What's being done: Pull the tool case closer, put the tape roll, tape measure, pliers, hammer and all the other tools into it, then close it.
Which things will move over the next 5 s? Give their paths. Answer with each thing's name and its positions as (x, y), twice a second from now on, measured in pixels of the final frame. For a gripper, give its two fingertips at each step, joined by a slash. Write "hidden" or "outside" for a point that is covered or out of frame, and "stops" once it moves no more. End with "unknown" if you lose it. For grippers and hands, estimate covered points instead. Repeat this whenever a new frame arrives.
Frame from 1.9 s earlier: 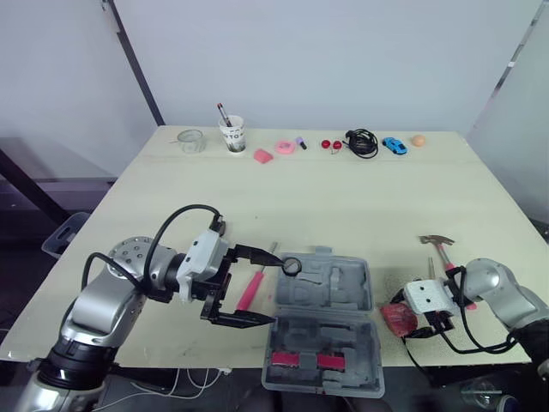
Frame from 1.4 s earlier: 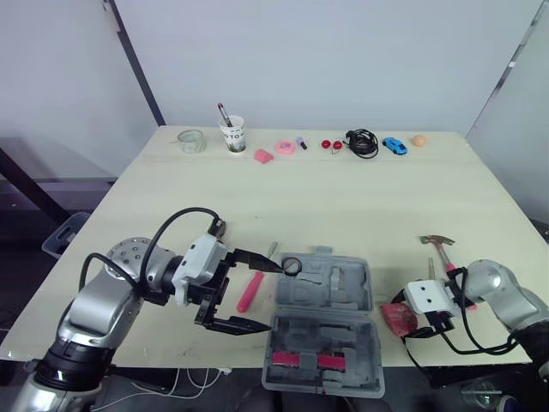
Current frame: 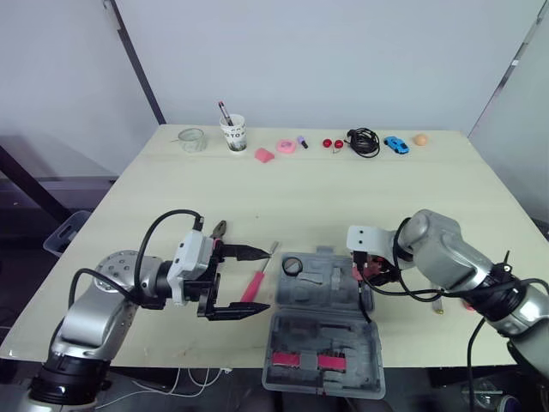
pink tape measure: (369, 270) (359, 272) (355, 273) stops
left gripper: (272, 256)/(271, 306) (268, 257)/(269, 306) (267, 258)/(268, 307) (268, 257)/(269, 307) (270, 256)/(270, 306) (268, 257)/(269, 306) (264, 255)/(269, 301) (236, 250)/(252, 284) (187, 275)/(212, 295) (170, 283)/(199, 297) (179, 266)/(208, 278)
right gripper: (358, 262)/(362, 284) (349, 262)/(354, 287) (346, 263)/(350, 287) (347, 258)/(348, 281) (349, 248)/(346, 267) (347, 255)/(344, 274) (346, 262)/(343, 281) (381, 253)/(372, 269) (454, 271)/(431, 287) (471, 281)/(443, 301) (441, 270)/(419, 297)

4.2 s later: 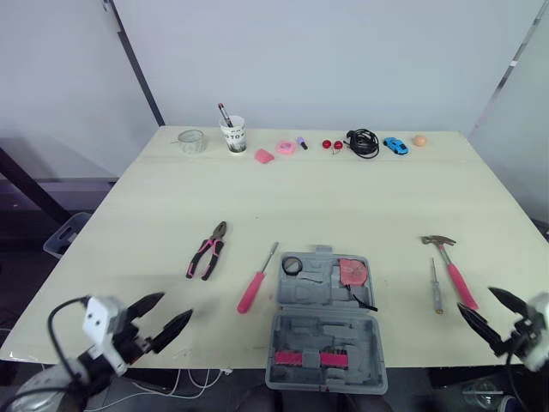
pink and black pliers: (208, 251) (208, 251) (208, 251) (208, 251) (210, 250) (211, 250) (219, 245) (291, 246) (310, 251) (311, 253) (315, 258)
left gripper: (165, 293)/(193, 309) (174, 276)/(202, 290) (183, 260)/(212, 271) (192, 243)/(221, 251) (200, 243)/(224, 249) (207, 242)/(226, 246) (223, 233)/(238, 246) (300, 235)/(303, 257) (322, 239)/(321, 262) (321, 240)/(319, 267) (306, 243)/(302, 279)
right gripper: (488, 288)/(457, 303) (459, 277)/(433, 300) (430, 266)/(410, 296) (401, 255)/(386, 293) (385, 241)/(371, 279) (369, 228)/(356, 265) (360, 226)/(348, 262) (345, 227)/(338, 265) (333, 238)/(328, 275) (327, 248)/(327, 262) (332, 254)/(332, 266)

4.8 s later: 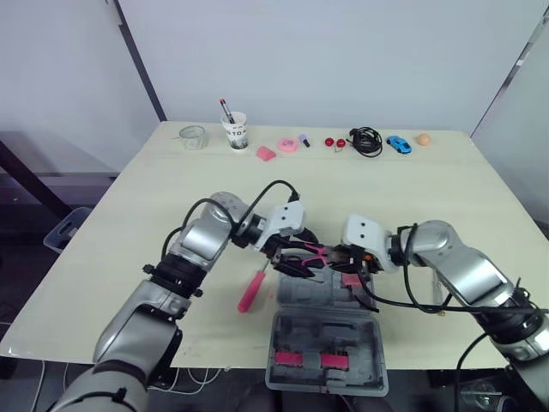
pink and black pliers: (312, 255) (319, 262) (327, 269) (328, 282) (318, 289) (315, 292) stops
left gripper: (318, 240)/(315, 275) (287, 247)/(282, 285) (256, 254)/(250, 295) (235, 257)/(228, 300) (236, 259)/(229, 302) (236, 259)/(229, 302) (237, 259)/(230, 303) (238, 262)/(231, 306) (236, 264)/(231, 307) (235, 254)/(240, 293) (208, 267)/(227, 294)
right gripper: (329, 251)/(329, 264) (336, 258)/(336, 270) (344, 266)/(344, 277) (342, 276)/(344, 288) (334, 285)/(335, 294) (331, 288)/(333, 299) (315, 269)/(314, 282) (317, 280)/(317, 284) (314, 281)/(315, 285) (341, 243)/(341, 246) (420, 260)/(407, 270)

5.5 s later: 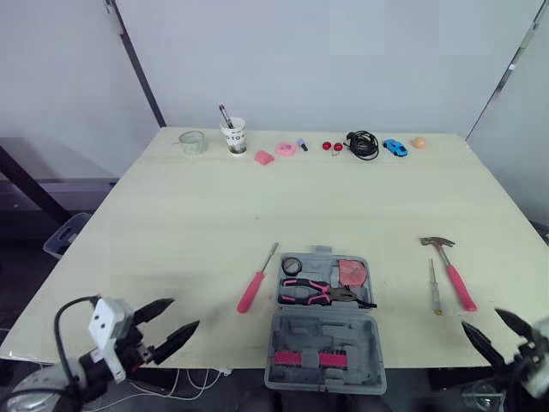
pink tape measure: (353, 272) (353, 272) (353, 272) (353, 272) (353, 272) (353, 272) (353, 272) (353, 271) (353, 270) (353, 264) (353, 258)
pink and black pliers: (315, 293) (315, 293) (315, 293) (315, 293) (315, 293) (315, 293) (316, 292) (317, 291) (318, 290) (318, 284) (318, 276)
grey tool case: (324, 323) (324, 323) (324, 323) (324, 323) (324, 323) (325, 323) (326, 322) (327, 321) (328, 320) (327, 312) (327, 303)
black tape roll: (293, 266) (293, 266) (293, 266) (293, 266) (293, 266) (293, 266) (293, 266) (293, 265) (293, 264) (294, 258) (295, 252)
left gripper: (175, 300)/(200, 321) (174, 293)/(198, 318) (209, 299)/(224, 316) (244, 306)/(249, 313) (262, 309)/(263, 312) (272, 308)/(273, 311) (279, 307)/(278, 310) (281, 306)/(281, 309) (283, 305)/(283, 308) (285, 298)/(284, 300) (286, 289)/(285, 291)
right gripper: (495, 308)/(461, 321) (501, 319)/(468, 334) (452, 318)/(433, 328) (402, 316)/(397, 322) (379, 314)/(379, 317) (375, 311)/(375, 314) (373, 310)/(373, 313) (370, 310)/(371, 312) (368, 309)/(368, 312) (366, 302)/(367, 305) (365, 294)/(366, 297)

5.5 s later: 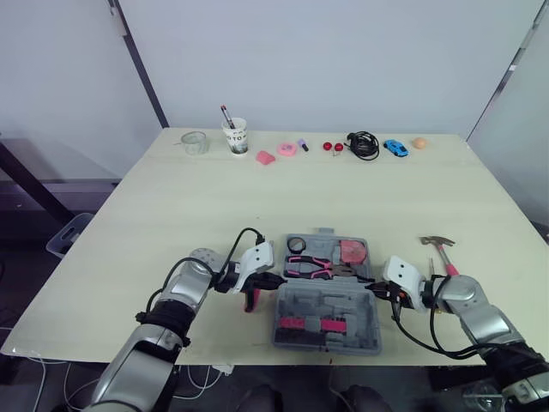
pink-handled screwdriver: (258, 279) (257, 279) (257, 279) (257, 279) (257, 279) (257, 279) (257, 279) (257, 279) (253, 279) (247, 278) (242, 278)
left gripper: (287, 280)/(286, 282) (286, 279)/(284, 282) (286, 279)/(284, 282) (286, 279)/(284, 282) (286, 279)/(284, 282) (286, 279)/(285, 282) (287, 279)/(285, 282) (287, 279)/(286, 282) (261, 279)/(265, 284) (228, 280)/(238, 288) (196, 280)/(212, 292)
right gripper: (364, 286)/(365, 288) (362, 283)/(363, 286) (361, 280)/(362, 282) (362, 279)/(362, 282) (362, 279)/(362, 282) (362, 280)/(363, 283) (363, 281)/(364, 284) (363, 283)/(364, 285) (391, 279)/(385, 285) (426, 274)/(411, 285) (461, 269)/(437, 284)

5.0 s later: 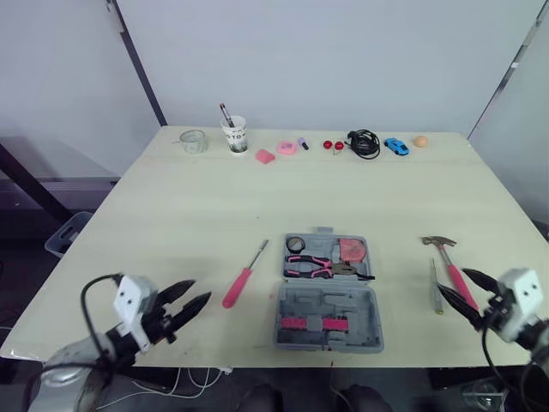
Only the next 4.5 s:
clear tester screwdriver: (436, 289) (436, 289) (436, 289) (436, 289) (435, 289) (426, 291) (411, 298) (399, 308) (400, 310) (401, 312)
left gripper: (196, 280)/(212, 292) (160, 312)/(190, 331) (166, 297)/(195, 318) (223, 273)/(239, 309) (266, 260)/(270, 308) (281, 264)/(279, 319) (282, 270)/(278, 326) (280, 272)/(274, 328) stops
right gripper: (461, 269)/(437, 284) (505, 314)/(471, 324) (510, 303)/(474, 313) (471, 290)/(437, 295) (444, 282)/(418, 283) (430, 286)/(419, 287) (414, 294)/(404, 297) (403, 302)/(388, 303) (399, 292)/(397, 312) (395, 282)/(407, 322)

